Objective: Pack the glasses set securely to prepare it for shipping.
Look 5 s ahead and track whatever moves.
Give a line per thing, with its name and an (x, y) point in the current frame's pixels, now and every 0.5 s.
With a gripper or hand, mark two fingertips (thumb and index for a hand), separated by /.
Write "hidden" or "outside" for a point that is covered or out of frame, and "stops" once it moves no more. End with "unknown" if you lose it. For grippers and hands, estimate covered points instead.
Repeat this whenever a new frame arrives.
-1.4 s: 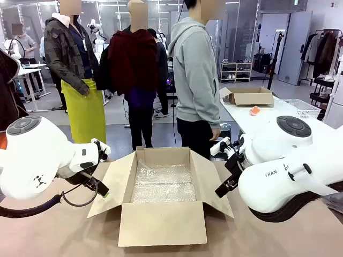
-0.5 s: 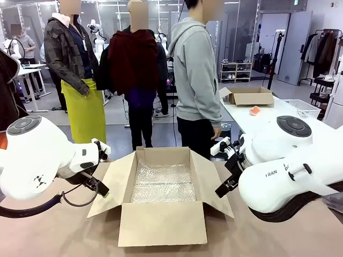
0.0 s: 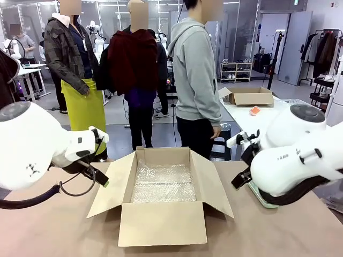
green glasses case: (264, 192) (264, 192) (264, 192) (264, 192) (264, 192) (264, 192) (265, 190) (263, 177) (248, 161) (208, 152) (174, 152)
hand on the left: (219, 134)/(212, 139) (216, 133)/(209, 137) (213, 131)/(206, 135) (210, 130)/(203, 134) (249, 118)/(244, 121) (288, 106)/(285, 109) (302, 106)/(305, 107) (287, 94)/(289, 96) (247, 87)/(248, 89) outside outside
robot's left gripper: (107, 185)/(90, 174) (103, 171)/(90, 160) (94, 162)/(81, 151) stops
robot's right gripper: (254, 177)/(236, 188) (271, 178)/(251, 185) (277, 178)/(256, 183) (278, 180)/(257, 185) (275, 185)/(254, 188) (272, 192)/(253, 193) (265, 194)/(257, 195) (268, 178)/(254, 179) (251, 161)/(240, 167) (204, 146)/(204, 156) (170, 150)/(169, 160)

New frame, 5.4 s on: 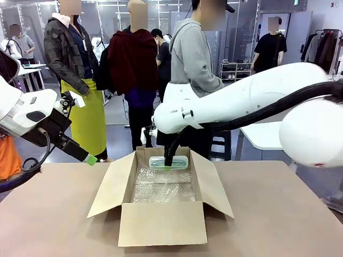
green glasses case: (168, 163) (173, 171) stops
pink glasses case: hidden hidden hidden hidden hidden hidden (240, 107) (239, 105) (225, 105) (201, 107) (190, 109)
hand on the left: outside (234, 90)/(237, 94) (233, 89)/(236, 92) (233, 90)/(236, 94) (231, 99)/(232, 103) (227, 108)/(227, 113) (233, 105)/(232, 113) (237, 100)/(236, 110) (227, 99)/(223, 110) (204, 101)/(198, 112) (192, 103)/(186, 114)
hand on the right: outside outside outside outside outside (236, 111)/(231, 114) (241, 105)/(235, 113) (243, 100)/(237, 113) (230, 100)/(223, 113) (206, 101)/(199, 114) (193, 103)/(188, 116)
robot's right gripper: (166, 161)/(166, 170) (171, 168)/(170, 178) (168, 164)/(168, 175) (169, 165)/(169, 177) (169, 165)/(169, 177) (172, 158)/(171, 169) (188, 135)/(183, 145) (235, 144)/(221, 151) (285, 159)/(263, 160) (293, 157)/(271, 161) (294, 157)/(271, 161)

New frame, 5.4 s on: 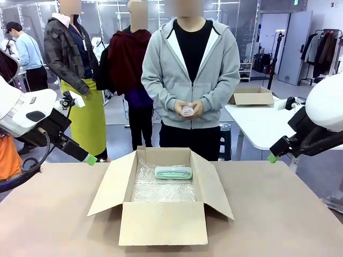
pink glasses case: (188, 110) (198, 111) (205, 111) (205, 111) (207, 110) stops
hand on the left: (190, 104)/(184, 115) (199, 105)/(194, 116) (206, 106)/(201, 117) (206, 105)/(201, 117) (208, 105)/(203, 116) stops
hand on the right: (191, 105)/(186, 117) (201, 106)/(197, 118) (208, 107)/(205, 118) (208, 106)/(205, 118) (210, 105)/(206, 118) stops

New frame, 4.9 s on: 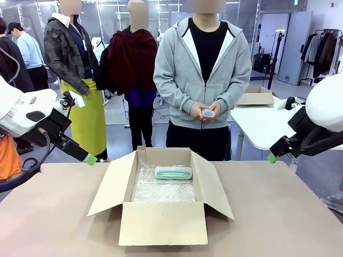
pink glasses case: (207, 112) (209, 113) (211, 113) (214, 113) (217, 113) (225, 118) (242, 141) (256, 175) (256, 186) stops
hand on the left: (209, 107)/(203, 118) (210, 107)/(205, 118) (212, 107)/(206, 118) (215, 107)/(210, 119) (218, 108)/(213, 119) (225, 111)/(220, 123) (238, 132)/(236, 144) (248, 164)/(243, 177) (247, 169)/(237, 178) (245, 146)/(240, 152) (247, 131)/(248, 133)
hand on the right: (211, 108)/(207, 119) (212, 108)/(208, 119) (214, 108)/(210, 119) (217, 108)/(213, 120) (221, 109)/(217, 120) (230, 111)/(227, 120) (245, 115)/(242, 120) (247, 114)/(243, 120) (243, 111)/(239, 116) (247, 107)/(243, 112) (248, 104)/(244, 109)
robot's right gripper: (293, 157)/(271, 161) (293, 157)/(271, 161) (293, 157)/(271, 161) (293, 157)/(271, 161) (293, 157)/(271, 161) (293, 157)/(271, 161) (293, 157)/(271, 161) (293, 157)/(271, 161) (293, 157)/(271, 161) (288, 154)/(267, 158) (279, 154)/(260, 157)

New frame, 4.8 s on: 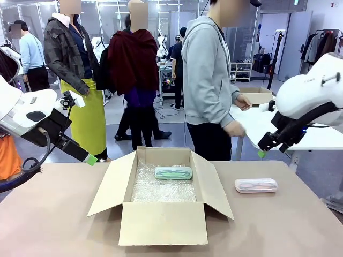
pink glasses case: (256, 186) (256, 186) (256, 186) (256, 186) (256, 186) (256, 186) (256, 186) (256, 186) (257, 183) (251, 170) (242, 152)
hand on the left: (244, 133)/(241, 136) (252, 128)/(257, 129) (243, 125)/(242, 128) (243, 121)/(242, 126) (244, 118)/(242, 123) outside outside (256, 121)/(259, 123) outside outside outside
hand on the right: (250, 104)/(245, 109) (245, 104)/(243, 108) outside outside (226, 95)/(225, 98) outside outside outside outside outside outside
robot's right gripper: (281, 153)/(261, 156) (274, 150)/(258, 156) (262, 156)/(264, 167) (261, 161)/(270, 173) (259, 162)/(268, 175) (254, 171)/(261, 185) (253, 179)/(259, 193) (252, 187)/(258, 198) (254, 187)/(258, 194) (254, 170)/(259, 179) (239, 154)/(244, 161)

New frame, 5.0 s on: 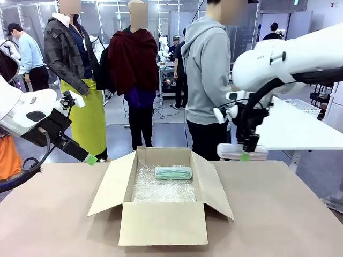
pink glasses case: (242, 152) (219, 159) (199, 170) (180, 181) (175, 187) (176, 189) stops
small brown cardboard box: (249, 96) hidden hidden hidden hidden hidden (265, 114) stops
hand on the left: outside outside outside (255, 74)/(258, 77) outside outside (256, 47)/(259, 47) outside outside outside outside
robot's right gripper: (239, 154)/(244, 161) (203, 157)/(204, 166) (177, 169)/(177, 178) (170, 181)/(169, 189) (175, 187)/(174, 197) (175, 180)/(174, 192) (176, 181)/(174, 193) (176, 181)/(174, 193) (175, 169)/(173, 180) (190, 144)/(187, 156) (237, 155)/(225, 162)

